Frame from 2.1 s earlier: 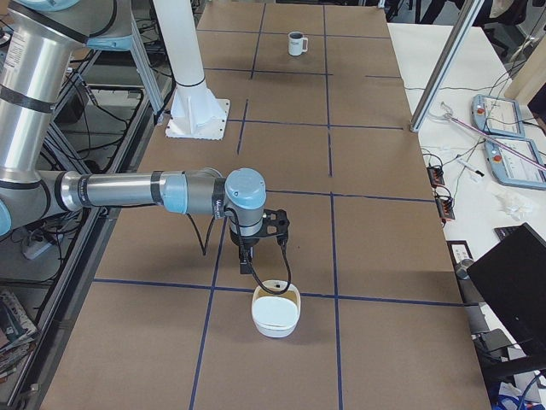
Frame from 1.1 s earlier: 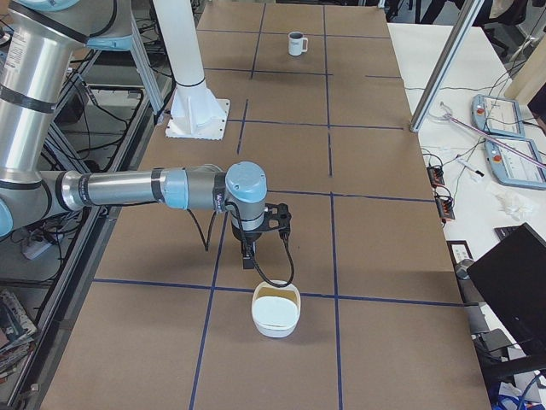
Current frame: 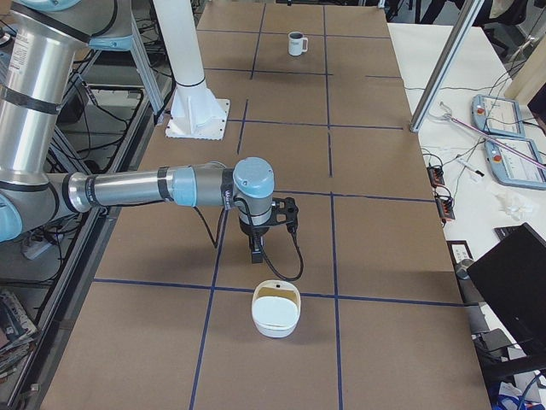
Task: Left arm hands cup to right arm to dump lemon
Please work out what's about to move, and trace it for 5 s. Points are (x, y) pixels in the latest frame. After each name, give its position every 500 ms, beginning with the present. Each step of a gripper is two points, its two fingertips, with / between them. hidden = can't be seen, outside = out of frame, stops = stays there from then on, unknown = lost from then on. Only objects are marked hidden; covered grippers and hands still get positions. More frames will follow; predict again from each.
white mug: (297, 44) (297, 44) (297, 44) (302, 43) (306, 43) (311, 43) (322, 54) (332, 66) (337, 76) (332, 80) (328, 84)
robot's left gripper: (293, 3)/(289, 9) (297, 17)/(296, 23) (297, 31)/(296, 38) (296, 37)/(295, 41) (299, 40)/(299, 40) (309, 38)/(309, 38) (314, 49)/(314, 49) (327, 62)/(327, 62) (336, 67)/(336, 67) (330, 71)/(331, 72) (324, 76)/(324, 77)
robot's right gripper: (255, 230)/(257, 258) (260, 222)/(264, 250) (263, 218)/(268, 245) (265, 213)/(271, 240) (282, 193)/(290, 218) (308, 144)/(317, 164) (315, 113)/(324, 129) (309, 90)/(318, 103) (311, 84)/(320, 96) stops

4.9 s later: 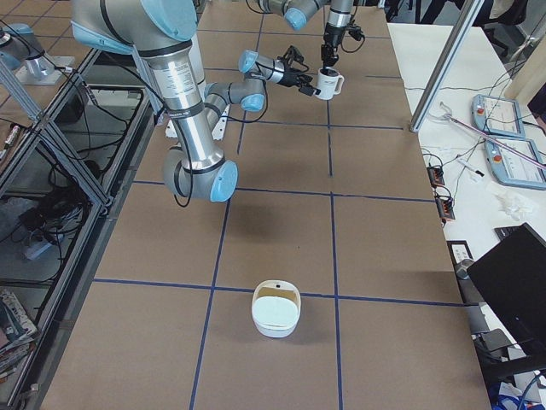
white mug: (328, 84) (326, 85) (324, 86) (322, 87) (319, 88) (318, 89) (316, 90) (315, 91) (313, 93) (310, 110) (307, 129)
robot's left gripper: (324, 76)/(325, 76) (321, 77)/(321, 77) (320, 77)/(321, 77) (318, 79)/(319, 79) (315, 81)/(315, 82) (313, 82)/(313, 82) (313, 81)/(313, 82) (312, 80)/(314, 82) (307, 65)/(313, 72) (308, 60)/(314, 67) (308, 60)/(314, 67)
robot's right gripper: (312, 81)/(320, 93) (312, 83)/(320, 94) (313, 84)/(320, 95) (313, 86)/(321, 97) (314, 86)/(321, 97) (314, 87)/(321, 97) (315, 88)/(322, 98) (314, 89)/(321, 98) (311, 92)/(318, 101) (310, 112)/(316, 122) (306, 126)/(309, 141)

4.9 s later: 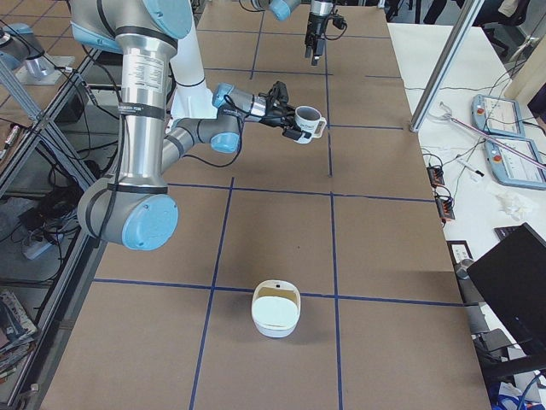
white mug: (308, 125) (298, 158) (293, 198) (290, 225) (287, 240) (285, 256) (285, 259) (286, 259) (284, 260) (291, 252) (300, 240)
robot's right gripper: (307, 123)/(311, 138) (299, 152)/(301, 171) (297, 194)/(295, 218) (284, 220)/(279, 246) (274, 239)/(267, 262) (292, 247)/(281, 262) (294, 253)/(281, 259) (300, 257)/(286, 255) (298, 261)/(285, 252) (295, 262)/(283, 249) (307, 242)/(294, 239)

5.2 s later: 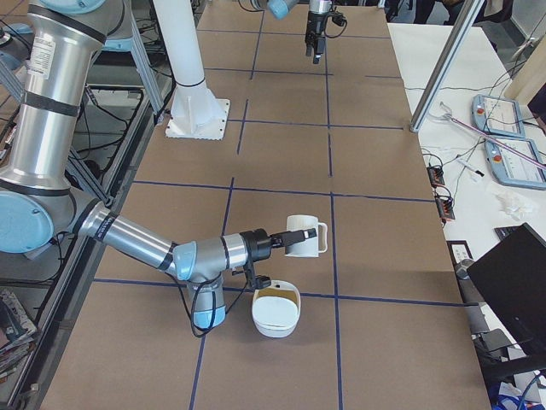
white mug: (304, 236) (331, 201) (355, 168) (343, 138) (333, 112) (330, 111) (326, 109) (323, 107) (322, 105) stops
robot's left gripper: (309, 59)/(316, 66) (309, 59)/(315, 66) (309, 59)/(316, 66) (313, 60)/(320, 67) (323, 65)/(330, 73) (327, 71)/(334, 80) (322, 79)/(329, 89) (318, 84)/(323, 94) (316, 87)/(321, 96) (316, 91)/(319, 96) (317, 93)/(318, 94)
robot's right gripper: (318, 231)/(305, 234) (355, 197)/(339, 211) (364, 153)/(352, 174) (353, 122)/(349, 144) (333, 107)/(334, 123) (327, 103)/(330, 115) (327, 105)/(330, 116) (325, 105)/(327, 116) (324, 101)/(326, 112) stops

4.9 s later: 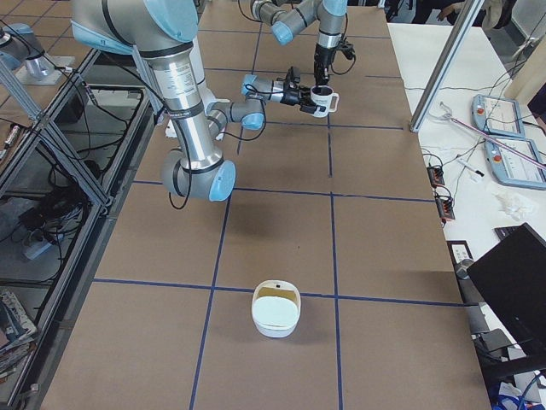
white mug: (322, 102) (321, 102) (321, 98) (320, 81) (318, 64) (312, 47) (302, 37) (302, 41) (303, 44) stops
robot's left gripper: (317, 93)/(318, 94) (317, 93)/(318, 94) (319, 91)/(320, 91) (326, 76)/(326, 77) (321, 60)/(321, 60) (312, 39)/(312, 39) (300, 30)/(300, 30) (302, 35)/(302, 35) (301, 39)/(302, 40) (302, 33)/(304, 37) (313, 10)/(314, 16)
robot's right gripper: (323, 99)/(326, 109) (319, 101)/(322, 112) (314, 113)/(316, 123) (312, 111)/(314, 122) (316, 123)/(320, 135) (319, 142)/(324, 157) (325, 162)/(328, 181) (327, 173)/(327, 197) (325, 173)/(325, 198) (323, 172)/(321, 197) (305, 187)/(303, 213)

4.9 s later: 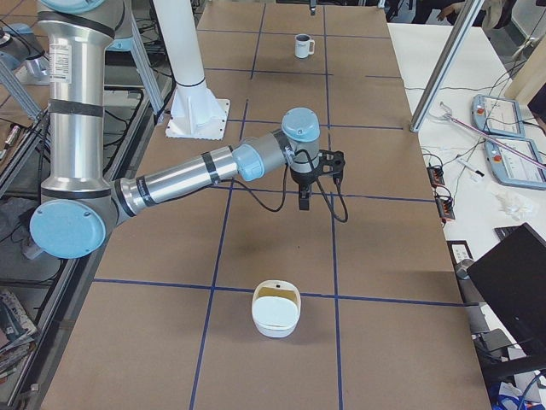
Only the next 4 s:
robot's left gripper: (311, 13)/(313, 19) outside/(311, 1) outside outside outside stops
robot's right gripper: (308, 183)/(306, 208) (274, 223)/(274, 250) (260, 233)/(258, 261) stops

